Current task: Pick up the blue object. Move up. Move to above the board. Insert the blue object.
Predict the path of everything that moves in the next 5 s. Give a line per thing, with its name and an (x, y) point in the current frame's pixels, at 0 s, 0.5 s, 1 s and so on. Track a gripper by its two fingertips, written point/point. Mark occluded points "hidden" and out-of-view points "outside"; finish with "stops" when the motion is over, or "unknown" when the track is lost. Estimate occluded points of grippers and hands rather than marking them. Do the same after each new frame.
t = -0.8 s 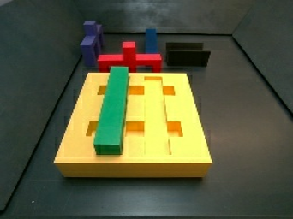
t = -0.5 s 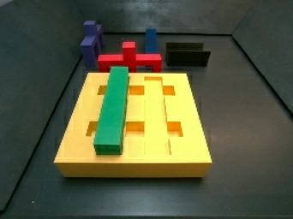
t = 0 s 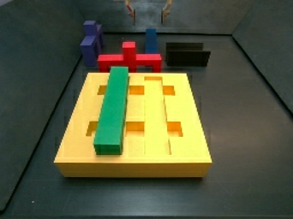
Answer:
long blue block: (151, 44) (151, 44) (151, 44) (144, 44) (143, 44) (141, 44) (141, 37) (142, 7) hidden hidden hidden
robot gripper: (135, 24)/(162, 24) (133, 36)/(160, 36) (131, 48)/(158, 47) (137, 46)/(151, 46) (136, 46)/(150, 46) (135, 47)/(148, 47) (134, 41)/(148, 41) outside outside outside outside

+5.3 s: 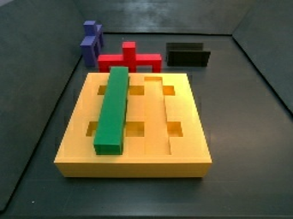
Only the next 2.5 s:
long blue block: hidden (169, 21) (169, 59) (164, 91) (160, 104) (156, 107)
robot gripper: outside (148, 22)/(185, 22) (151, 61)/(183, 61) (149, 92)/(176, 92) (147, 105)/(173, 105) (143, 110)/(168, 110)

